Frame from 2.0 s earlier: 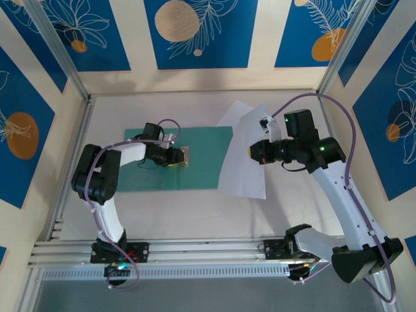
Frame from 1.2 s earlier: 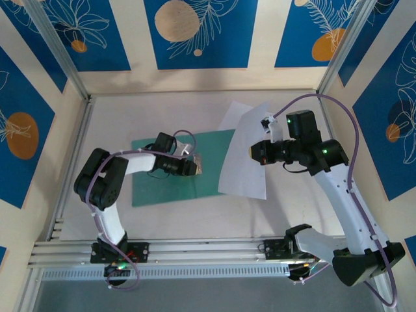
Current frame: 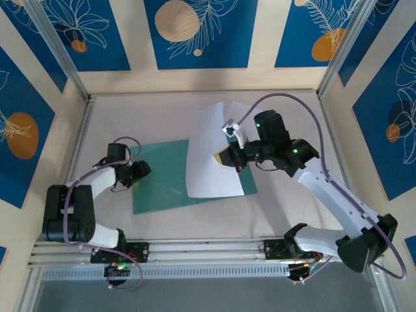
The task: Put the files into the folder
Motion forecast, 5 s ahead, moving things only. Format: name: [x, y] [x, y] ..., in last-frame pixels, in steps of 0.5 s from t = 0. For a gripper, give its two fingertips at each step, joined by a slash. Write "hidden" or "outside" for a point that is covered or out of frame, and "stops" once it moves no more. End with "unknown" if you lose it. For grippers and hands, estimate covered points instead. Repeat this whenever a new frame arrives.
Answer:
white paper sheet: [212, 153] [199, 148] [200, 148] [191, 147] [182, 146] [185, 150] [192, 150] [189, 151] [182, 154] [177, 157] [173, 158]
robot's left gripper: [138, 179]/[148, 172] [141, 168]/[151, 161] [137, 170]/[147, 162] [135, 177]/[147, 169] stops
robot's right gripper: [216, 156]/[216, 156] [206, 152]/[206, 152] [198, 150]/[198, 150] [194, 146]/[195, 145] [188, 144]/[188, 143] [198, 152]/[199, 151] [199, 148]/[199, 148] [198, 153]/[198, 153] [191, 153]/[192, 153] [187, 159]/[187, 159] [184, 160]/[184, 160]

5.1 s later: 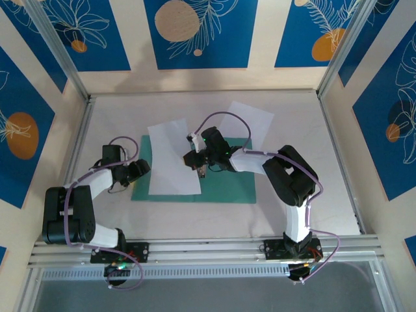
robot's right gripper: [183, 160]/[184, 159] [182, 162]/[183, 161] [180, 155]/[184, 154] [178, 145]/[183, 144] [177, 140]/[180, 140] [176, 140]/[178, 140] [182, 142]/[182, 142] [185, 140]/[185, 140] [184, 143]/[185, 143] [186, 147]/[186, 147] [183, 148]/[184, 148]

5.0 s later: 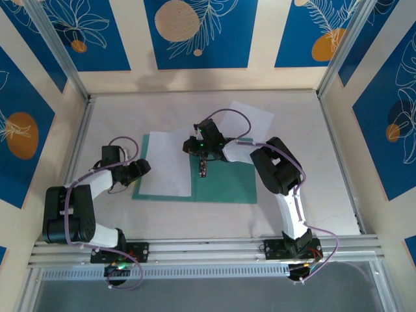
robot's left gripper: [137, 176]/[148, 168] [137, 176]/[148, 168] [137, 176]/[148, 168] [137, 176]/[148, 168] [137, 176]/[148, 168] [136, 177]/[149, 168] [136, 177]/[149, 168] [136, 177]/[149, 168] [136, 176]/[149, 168] [130, 176]/[144, 167] [148, 160]/[164, 156]
robot's right gripper: [183, 148]/[184, 148] [183, 148]/[183, 148] [184, 145]/[185, 145] [183, 145]/[184, 145] [179, 147]/[180, 147] [179, 150]/[180, 150] [178, 152]/[179, 152] [177, 152]/[178, 152] [177, 153]/[182, 154] [190, 133]/[197, 133] [214, 162]/[221, 163]

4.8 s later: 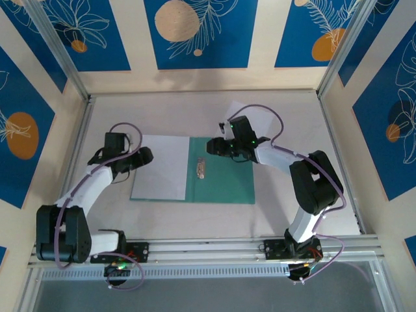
robot's left gripper: [134, 163]/[150, 156] [158, 162]/[175, 160] [165, 163]/[181, 161] [165, 163]/[182, 162] [165, 165]/[181, 163] [164, 165]/[180, 164] [162, 166]/[178, 164] [162, 166]/[178, 163] [162, 166]/[178, 164] [161, 165]/[178, 163] [163, 160]/[179, 158]
robot's right gripper: [206, 148]/[214, 149] [218, 166]/[225, 167] [220, 170]/[227, 172] stops

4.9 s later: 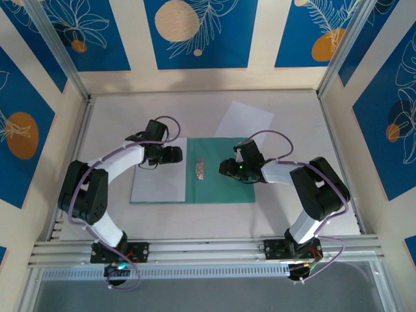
robot's left gripper: [162, 160]/[178, 158] [173, 162]/[187, 161] [190, 169]/[202, 170] [192, 174]/[200, 174] [196, 177]/[202, 178] [196, 177]/[200, 177] stops
robot's right gripper: [220, 170]/[227, 172] [220, 167]/[227, 169] [231, 164]/[238, 167] [231, 162]/[238, 164] [230, 164]/[237, 167] stops

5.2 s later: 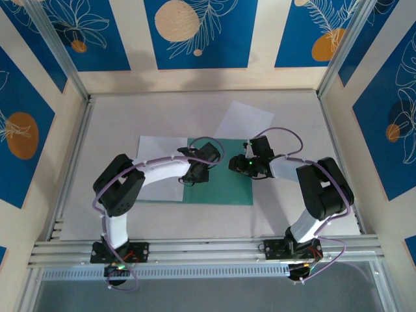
robot's left gripper: [195, 177]/[197, 177] [196, 177]/[198, 177] [197, 177]/[198, 177] [198, 178]/[199, 178] [199, 177]/[200, 177] [196, 171]/[199, 171] [192, 161]/[197, 161] [188, 173]/[190, 173] [187, 173]/[189, 173] [192, 157]/[193, 157] [192, 146]/[194, 146]

